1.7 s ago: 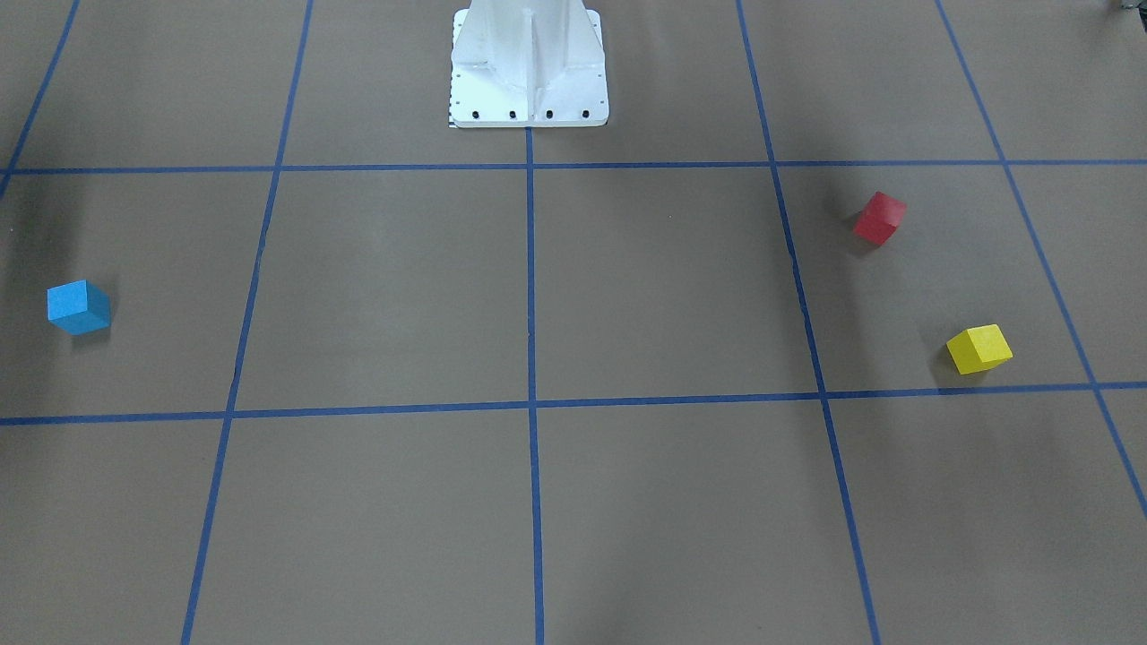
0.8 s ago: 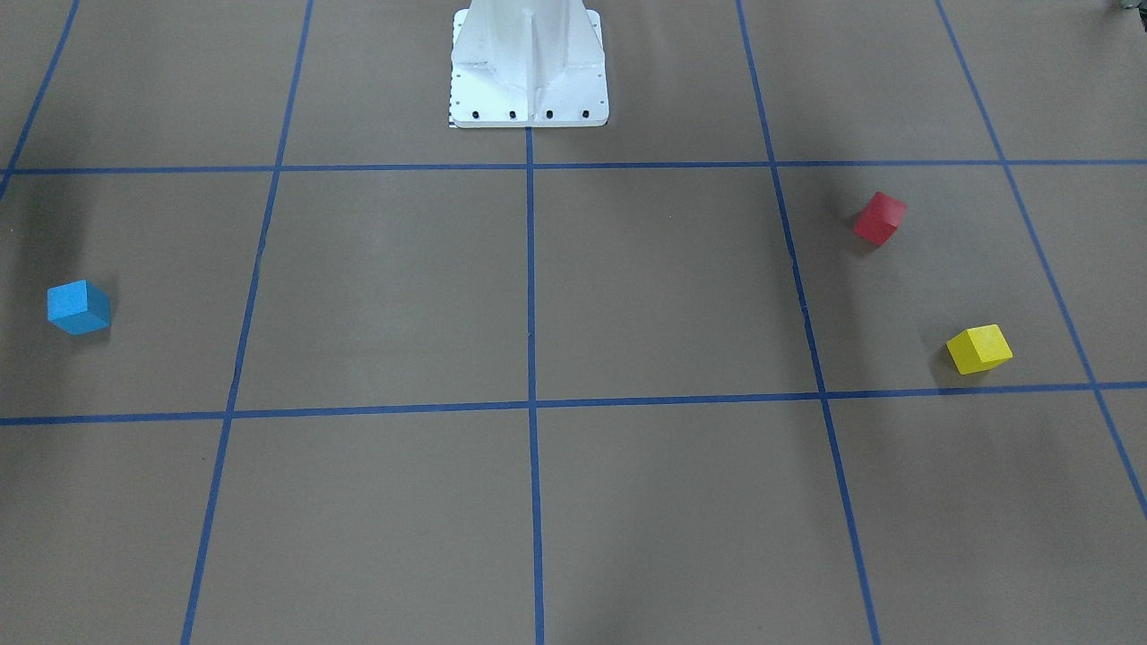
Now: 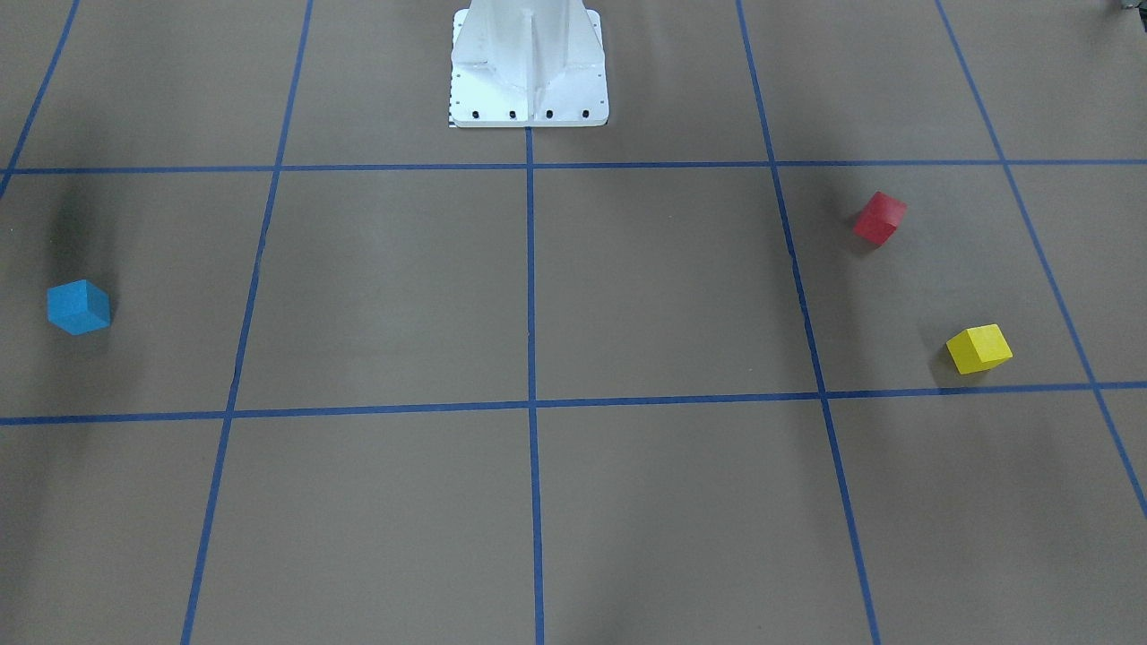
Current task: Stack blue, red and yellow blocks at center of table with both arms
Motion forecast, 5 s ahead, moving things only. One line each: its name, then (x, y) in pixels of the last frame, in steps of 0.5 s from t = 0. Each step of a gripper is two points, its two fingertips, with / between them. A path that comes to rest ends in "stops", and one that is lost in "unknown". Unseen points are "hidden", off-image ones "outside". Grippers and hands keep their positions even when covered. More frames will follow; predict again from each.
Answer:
blue block: (79, 306) (79, 306) (79, 307) (81, 307) (82, 308) (152, 336) (223, 365) (319, 384) (459, 380) (521, 371) (527, 361)
robot's right gripper: outside (72, 303)/outside (102, 298)/(34, 318) (110, 304)/(47, 322) (112, 311)/(58, 327) (92, 316)/(53, 329) (156, 351)/(114, 366) (361, 390)/(317, 401) (490, 391)/(450, 399) (544, 374)/(505, 381) (560, 353)/(521, 356)

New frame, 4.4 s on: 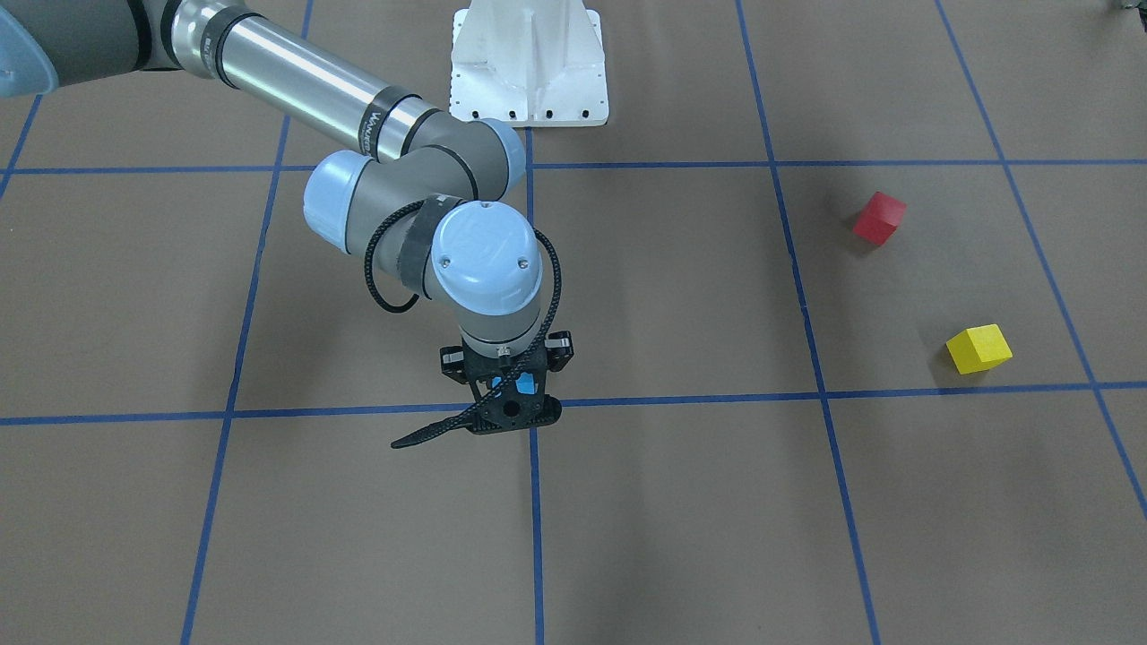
blue block: (520, 373) (526, 362) (532, 352) (530, 347) stops
robot's left gripper: outside outside outside outside outside outside outside (1101, 250)/(1033, 252) (981, 240)/(916, 227) (919, 224)/(860, 205) (921, 216)/(863, 198)
robot's right gripper: (540, 378)/(500, 384) (560, 354)/(522, 358) (554, 347)/(516, 349) (552, 340)/(515, 342) (551, 338)/(514, 340) (571, 332)/(508, 335) (547, 319)/(476, 323) (405, 353)/(327, 360) (332, 371)/(253, 383) stops

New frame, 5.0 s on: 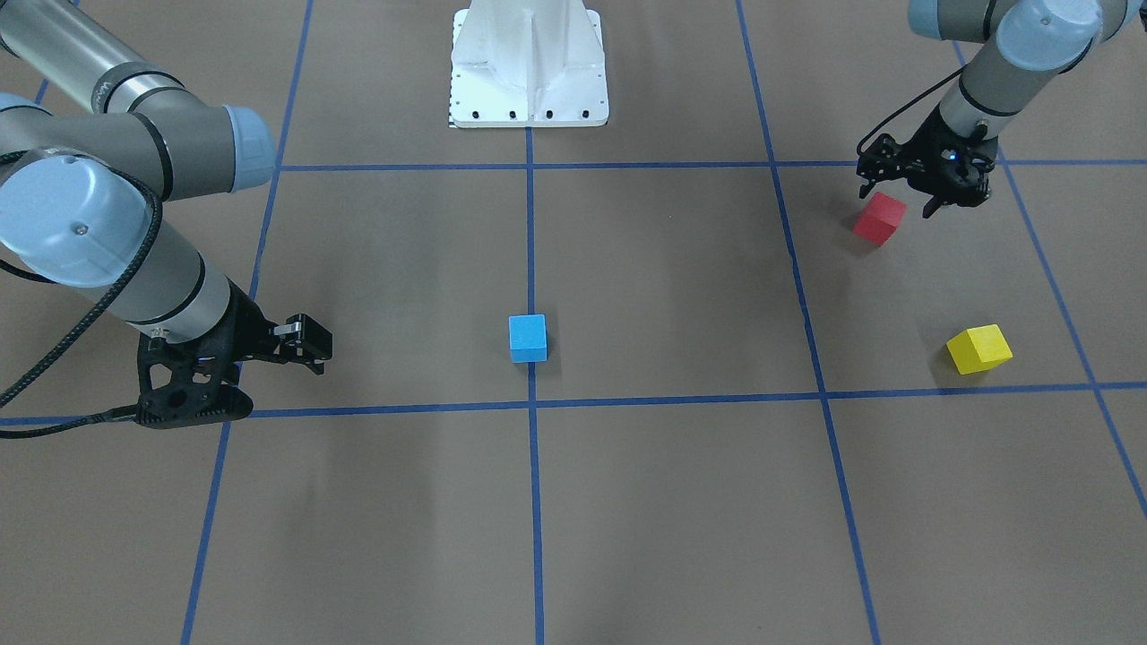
red block: (878, 219) (878, 219) (878, 219) (878, 219) (878, 219) (873, 219) (860, 219) (791, 240) (694, 269) (620, 288) (546, 308)
robot's left gripper: (921, 216)/(863, 198) (916, 216)/(859, 197) (912, 220)/(856, 201) (903, 220)/(848, 201) (900, 229)/(846, 211) (889, 227)/(857, 217) (884, 219)/(852, 209) (810, 252)/(774, 248) (698, 289)/(659, 288) (594, 312)/(555, 315) (552, 315)/(513, 319)

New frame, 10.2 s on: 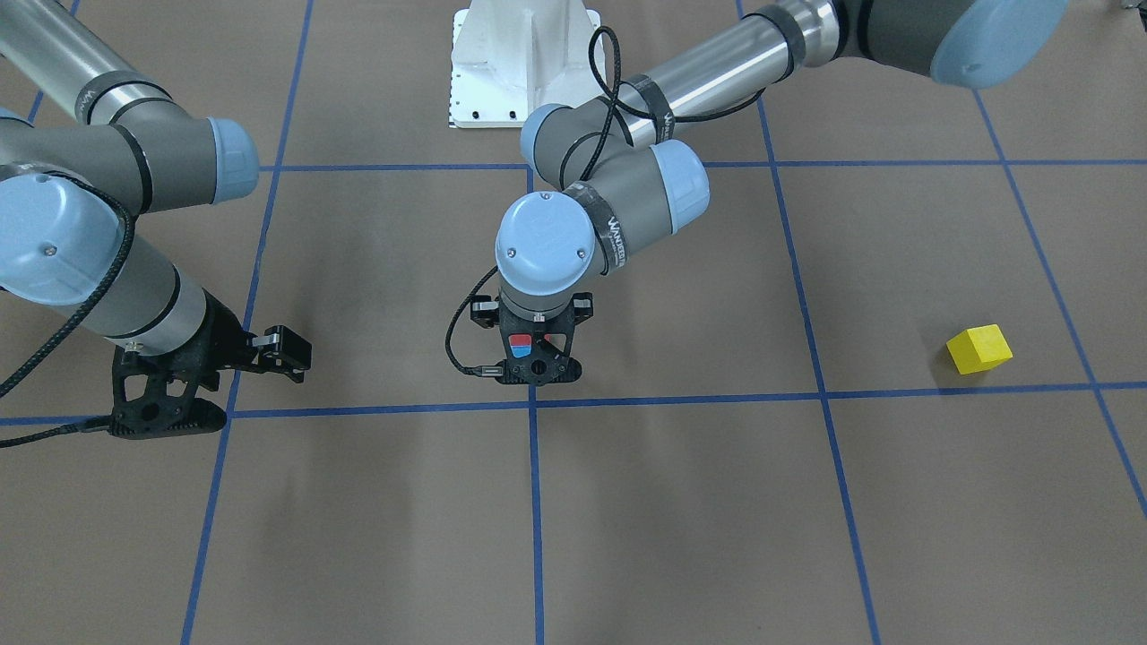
robot's left gripper: (547, 328)/(509, 329) (547, 328)/(508, 329) (549, 328)/(506, 329) (554, 328)/(502, 329) (555, 325)/(486, 326) (569, 309)/(494, 304) (761, 316)/(689, 313) (942, 340)/(874, 342) (1035, 358)/(970, 364) (1044, 368)/(982, 374) (1046, 359)/(985, 366)

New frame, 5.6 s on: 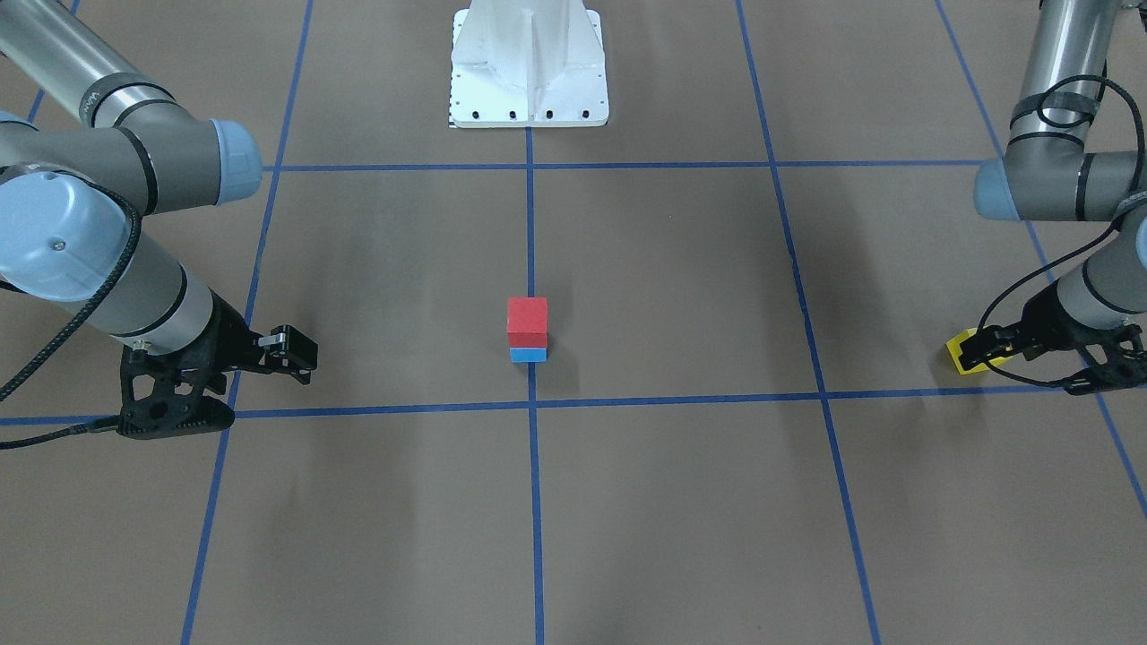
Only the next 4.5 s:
yellow block: (979, 349) (977, 346) (976, 343) (974, 340) (958, 327) (809, 321) (656, 316) (545, 311) (538, 307) (531, 304)
robot's left gripper: (1026, 357)/(967, 366) (1013, 350)/(956, 358) (1008, 348)/(957, 355) (997, 331)/(963, 335) (945, 325)/(907, 329) (820, 326)/(778, 329) (674, 311)/(629, 313) (563, 306)/(518, 308) (555, 303)/(512, 304) (553, 304)/(511, 305)

